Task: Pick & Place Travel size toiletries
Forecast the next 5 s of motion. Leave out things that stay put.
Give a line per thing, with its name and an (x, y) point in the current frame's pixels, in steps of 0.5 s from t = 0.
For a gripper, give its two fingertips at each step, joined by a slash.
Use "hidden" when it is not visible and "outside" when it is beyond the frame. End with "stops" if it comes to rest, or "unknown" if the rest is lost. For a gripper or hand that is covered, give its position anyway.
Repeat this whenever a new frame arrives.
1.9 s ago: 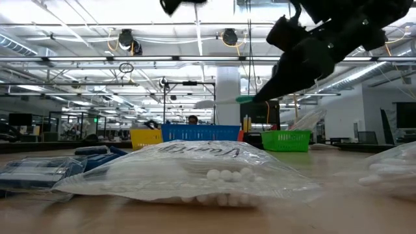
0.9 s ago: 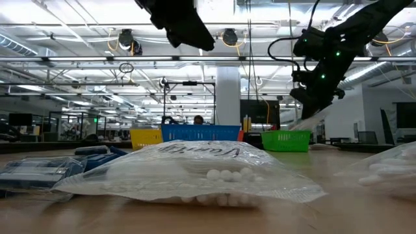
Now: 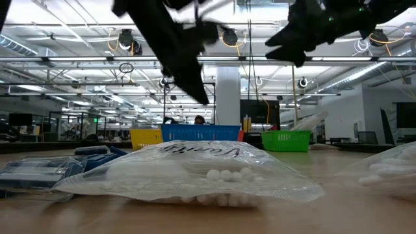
blue plastic basket: (201, 140) (201, 140) (204, 140) (205, 140) (205, 140) (205, 140) (205, 140) (205, 140) (205, 140) (205, 140) (219, 140)
clear vanity pack: hidden hidden hidden hidden hidden hidden hidden (393, 88) (301, 48) (226, 65) (223, 102)
robot's left gripper: (206, 102)/(207, 102) (223, 129)/(225, 130) (243, 122)/(245, 122) (246, 98)/(248, 96) (217, 45)/(218, 43) (213, 57)/(215, 55) (214, 54)/(215, 51) (212, 56)/(214, 53) (211, 58)/(212, 56) (191, 72)/(193, 70) (187, 73)/(189, 71)
robot's right gripper: (263, 52)/(263, 63) (269, 36)/(264, 47) (269, 35)/(264, 45) (272, 31)/(265, 42) (415, 25)/(367, 50) outside outside outside (279, 46)/(278, 46) (218, 71)/(218, 71) (222, 122)/(222, 122)

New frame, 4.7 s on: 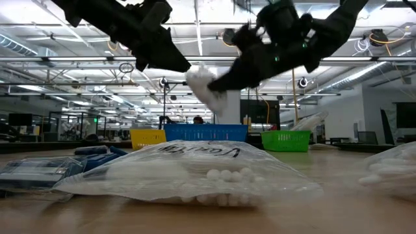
blue plastic basket: (205, 140) (228, 140) (248, 141) (257, 141) stops
clear vanity pack: (207, 89) (234, 110) (249, 112) (248, 114) (241, 120) hidden hidden hidden hidden hidden hidden
clear vanity pack: (400, 172) (400, 172) (400, 172) (400, 172) (400, 172) (400, 172) (400, 172) (401, 160) (409, 168) (411, 176) (411, 179)
robot's left gripper: (189, 70)/(191, 68) (187, 73)/(189, 71) (187, 73)/(189, 71) (187, 73)/(189, 71) (187, 73)/(189, 71) (187, 74)/(189, 72) (187, 74)/(189, 72) (187, 74)/(189, 72) (186, 75)/(188, 73) (184, 78)/(186, 76) (183, 80)/(185, 79)
robot's right gripper: (207, 92)/(207, 92) (234, 121)/(234, 120) (257, 122)/(257, 122) (248, 126)/(247, 126) (247, 120)/(244, 122) (248, 95)/(242, 100) (352, 24)/(303, 61) outside/(385, 171) outside (401, 62)/(394, 65) outside/(374, 134)

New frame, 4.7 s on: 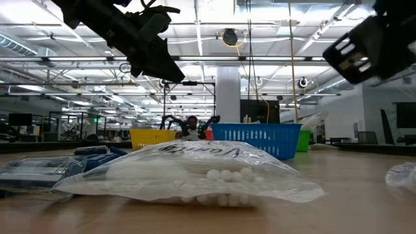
clear vanity pack: (411, 179) (411, 179) (412, 174) (366, 128) (269, 61) (253, 112) (246, 131) stops
clear vanity pack with black lettering: (192, 174) (192, 174) (192, 174) (192, 174) (192, 174) (192, 174) (192, 174) (192, 174) (192, 174) (192, 174) (204, 142)
robot's left gripper: (183, 80)/(185, 79) (183, 80)/(185, 78) (182, 81)/(184, 79) (182, 81)/(184, 80) (182, 81)/(184, 80) (182, 82)/(184, 80) (182, 82)/(184, 80) (182, 82)/(184, 80) (183, 81)/(185, 78) (202, 93)/(196, 77) (199, 178)/(179, 166)
robot's right gripper: (414, 74)/(377, 91) outside/(392, 144) outside outside (256, 64)/(256, 64) (248, 127)/(248, 127) (251, 136)/(251, 136) (249, 132)/(250, 132) (244, 87)/(243, 94) (250, 41)/(245, 54) (253, 52)/(249, 64)

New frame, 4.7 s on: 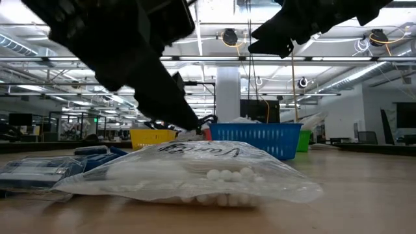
clear vanity pack with black lettering: (192, 174) (212, 121) (232, 67) (237, 57) (238, 62) (237, 52) (253, 80) (270, 108) (270, 108) (267, 108) (266, 114)
robot's left gripper: (200, 124)/(182, 99) (201, 183)/(189, 179) (211, 89)/(210, 89) (222, 56)/(222, 56) (223, 58)/(223, 58) (224, 41)/(224, 41) (210, 33)/(213, 29) (210, 50)/(213, 46) (208, 53)/(211, 49) stops
robot's right gripper: (251, 45)/(246, 57) (257, 61)/(252, 73) (255, 38)/(249, 53) (255, 39)/(249, 56) (241, 56)/(240, 70) (246, 68)/(246, 68) (269, 108)/(269, 108) (276, 119)/(276, 120) (263, 83)/(260, 96) (261, 107)/(261, 116) (266, 147)/(266, 148)

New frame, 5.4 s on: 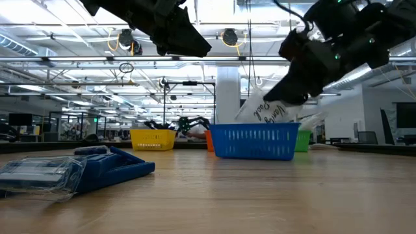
clear vanity pack with black lettering: (266, 112) (262, 121) stops
blue disposable razor: (91, 154) (91, 154) (91, 154) (91, 154) (92, 155) (105, 154) (125, 146) (172, 75) (204, 36) stops
blue disposable razor: (112, 161) (112, 161) (112, 161) (112, 161) (112, 161) (119, 161) (129, 162) stops
robot's left gripper: (207, 54)/(211, 50) (206, 57)/(209, 53) (137, 108)/(130, 106) (116, 125)/(98, 127) (109, 146)/(89, 149) (108, 174)/(91, 179) (109, 175)/(108, 175) (178, 84)/(177, 84) (205, 39)/(206, 39) (206, 45)/(206, 44) (206, 43)/(207, 43)
robot's right gripper: (262, 109)/(261, 116) (249, 56)/(245, 73) (260, 31)/(248, 54) (267, 29)/(252, 53) (267, 30)/(252, 53) (267, 32)/(252, 55) (267, 33)/(252, 55) (254, 44)/(248, 61) (230, 29)/(230, 47) (207, 22)/(207, 37) (207, 34)/(207, 35)

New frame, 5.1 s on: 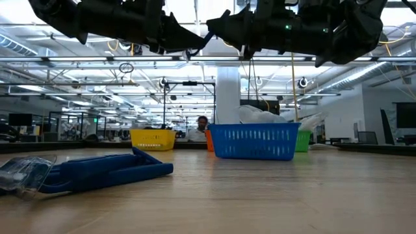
blue disposable razor: (207, 36) (219, 71) (231, 106) (230, 113) hidden hidden hidden hidden hidden hidden hidden
blue razor with clear cap: (81, 177) (81, 177) (81, 177) (81, 177) (81, 177) (81, 177) (86, 181) (88, 181) (88, 181) (92, 185) (110, 203)
blue disposable razor: (129, 162) (129, 162) (129, 162) (129, 162) (129, 162) (129, 162) (129, 164) (129, 165) (129, 165) (143, 167) (212, 178)
blue disposable razor: (75, 169) (75, 169) (75, 169) (75, 169) (75, 169) (75, 169) (70, 172) (68, 172) (68, 172) (67, 174) (62, 182)
robot's left gripper: (206, 41)/(207, 41) (214, 12)/(220, 2) (194, 21)/(205, 19) (175, 69)/(187, 67) (176, 72)/(189, 69) (175, 91)/(184, 82) (132, 165)/(131, 158) (106, 158)/(100, 139) (99, 185)/(104, 178) (83, 187)/(83, 187) (139, 114)/(136, 114)
robot's right gripper: (206, 36)/(206, 37) (207, 71)/(207, 72) (225, 100)/(225, 100) (223, 105)/(224, 105) (217, 113)/(224, 114) (212, 45)/(212, 57) outside/(213, 13) outside/(216, 5) outside/(217, 11) outside/(218, 12) outside/(219, 18)

